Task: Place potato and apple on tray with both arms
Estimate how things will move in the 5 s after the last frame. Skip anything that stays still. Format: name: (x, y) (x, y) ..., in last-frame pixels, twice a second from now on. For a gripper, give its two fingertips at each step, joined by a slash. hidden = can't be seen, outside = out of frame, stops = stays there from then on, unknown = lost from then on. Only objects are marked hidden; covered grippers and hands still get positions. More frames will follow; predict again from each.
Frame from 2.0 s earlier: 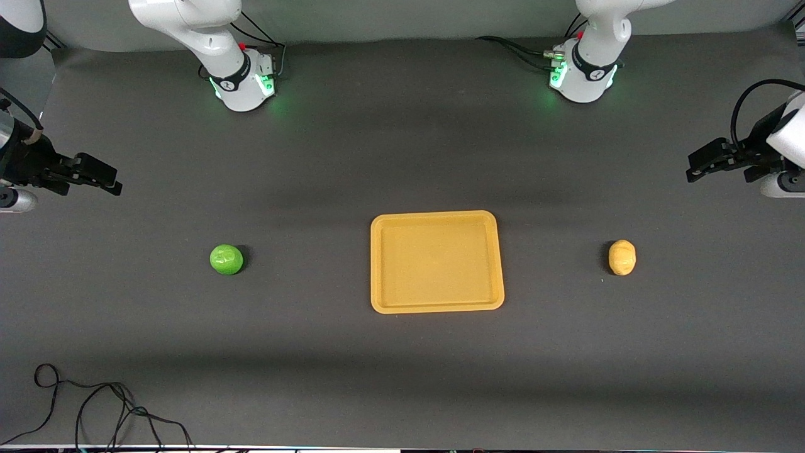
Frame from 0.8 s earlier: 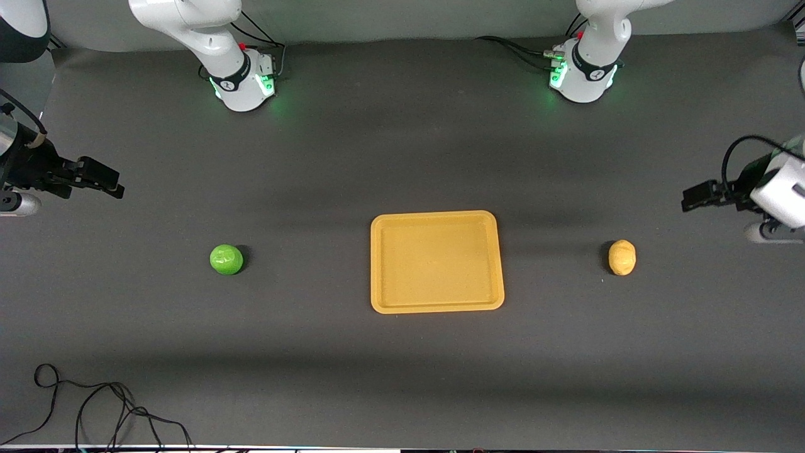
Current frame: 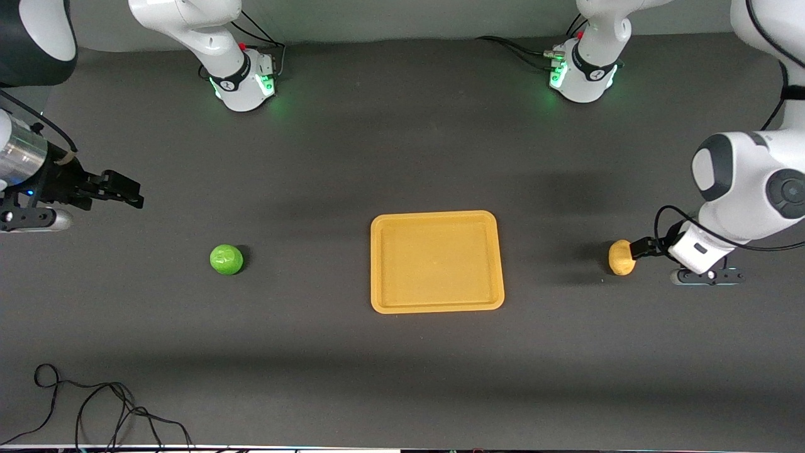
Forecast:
robot's left gripper: (634, 256)/(672, 256) (611, 261)/(644, 260) (609, 262)/(633, 261) (610, 263)/(634, 262) (608, 249)/(639, 251) (537, 238)/(567, 240) (469, 252)/(495, 252) (469, 262)/(494, 262) (465, 265)/(489, 264) (461, 266)/(489, 265) (465, 271)/(501, 268)
robot's right gripper: (94, 206)/(141, 205) (120, 225)/(164, 223) (118, 222)/(162, 221) (105, 211)/(150, 210) (118, 219)/(162, 217) (158, 247)/(197, 245) (190, 256)/(224, 253) (196, 255)/(229, 253) (202, 258)/(234, 256) (207, 262)/(232, 260) (201, 267)/(228, 264)

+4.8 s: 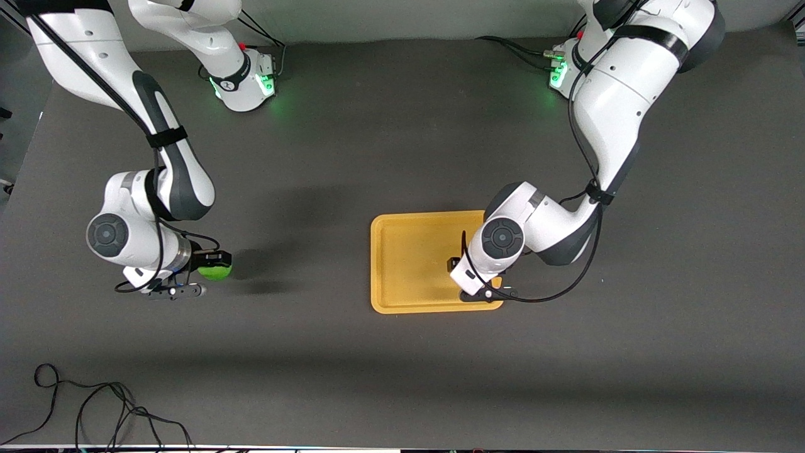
green apple: (214, 264) (282, 260) (365, 249) (412, 242) (424, 249) (425, 258) (425, 261) stops
robot's left gripper: (459, 269)/(493, 267) (498, 274)/(539, 272) (633, 257)/(683, 258) (700, 200)/(756, 198) (691, 178)/(744, 176) (690, 181)/(743, 180) (691, 186)/(744, 186) stops
robot's right gripper: (200, 265)/(226, 263) (243, 264)/(270, 263) (358, 240)/(386, 245) (399, 239)/(426, 243) (402, 249)/(428, 250) (408, 261)/(433, 261) (409, 262)/(434, 262) (404, 267)/(439, 266) (366, 266)/(406, 270) (266, 251)/(308, 257) (143, 214)/(189, 215)

